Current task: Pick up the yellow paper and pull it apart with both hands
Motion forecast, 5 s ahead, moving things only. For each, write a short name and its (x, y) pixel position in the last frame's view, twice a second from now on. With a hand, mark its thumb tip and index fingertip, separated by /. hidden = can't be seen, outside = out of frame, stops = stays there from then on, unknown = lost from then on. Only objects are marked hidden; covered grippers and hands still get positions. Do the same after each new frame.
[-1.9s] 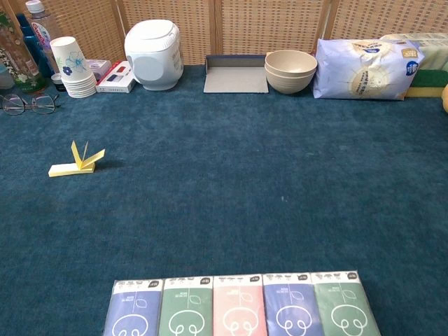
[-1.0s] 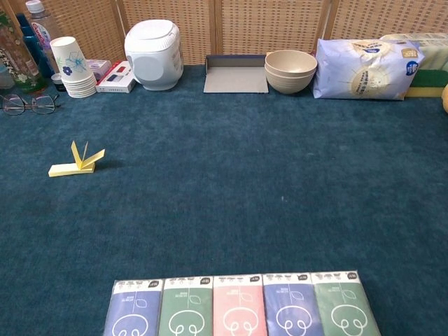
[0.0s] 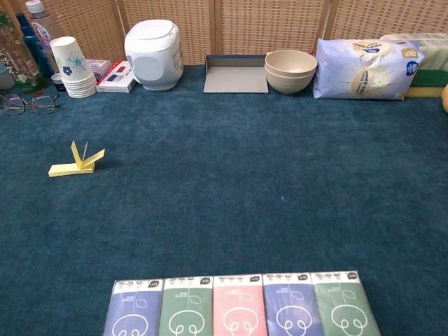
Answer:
yellow sticky note pad: (72, 169) (72, 169) (72, 169) (72, 169) (72, 169) (72, 169) (72, 169) (73, 168) (73, 148) (104, 123) (153, 123)
yellow paper strips: (86, 158) (86, 158) (86, 158) (86, 158) (86, 158) (86, 158) (86, 158) (87, 159) (84, 141) (109, 115) (160, 113)
left robot hand: outside (24, 141)/(35, 120) (35, 153)/(38, 136) (40, 168)/(48, 151) (52, 170)/(61, 154) (56, 173)/(64, 160) (57, 177)/(63, 164) (59, 175)/(63, 163) (57, 153)/(62, 139) (86, 126)/(99, 110) (133, 125)/(151, 106)

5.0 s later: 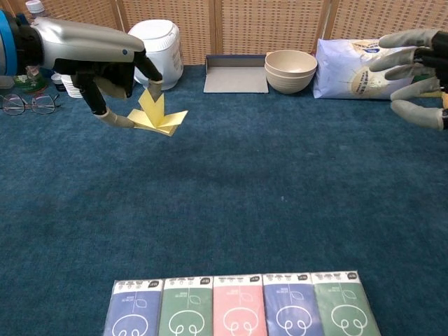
yellow sticky note pad: (153, 123) (207, 123) (218, 117) (227, 116) (230, 119) (233, 121) (235, 123) (235, 124) (236, 126) (235, 128) (233, 133)
yellow paper strips: (160, 113) (218, 111) (232, 105) (242, 104) (245, 105) (249, 107) (251, 107) (249, 106) (245, 110) (244, 113) (248, 121)
left robot hand: (133, 125)/(151, 106) (185, 124)/(197, 109) (196, 118)/(208, 106) (204, 117)/(216, 104) (208, 120)/(219, 107) (211, 122)/(222, 109) (213, 124)/(225, 111) (213, 125)/(224, 112) (213, 127)/(225, 114) (214, 130)/(225, 116) (211, 134)/(223, 122)
right robot hand: (393, 105)/(380, 43) (363, 93)/(350, 28) (337, 103)/(324, 50) (308, 109)/(296, 66) (282, 120)/(267, 78) (268, 122)/(252, 82) (260, 116)/(243, 85) (256, 112)/(244, 89) (252, 115)/(241, 95) (251, 118)/(240, 99) (249, 121)/(244, 112)

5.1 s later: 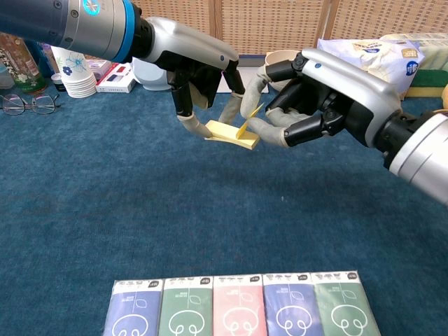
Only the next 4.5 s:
yellow sticky note pad: (232, 134) (233, 136) (230, 137) (210, 138) (185, 135) (168, 127) (176, 146) (163, 161) stops
yellow paper strips: (249, 123) (251, 123) (252, 122) (259, 122) (278, 139) (279, 196) (274, 207) stops
left robot hand: (210, 135)/(223, 123) (212, 136)/(223, 123) (209, 138)/(221, 126) (190, 141)/(202, 129) (167, 136)/(177, 125) (151, 125)/(164, 114) (157, 121)/(184, 103) (107, 105)/(143, 59) (29, 97)/(62, 42) outside
right robot hand: (249, 122)/(245, 115) (246, 123)/(244, 116) (251, 120)/(250, 114) (266, 115)/(264, 111) (289, 114)/(282, 107) (326, 120)/(304, 105) (361, 105)/(339, 77) (391, 99)/(369, 68) (430, 99)/(413, 62) outside

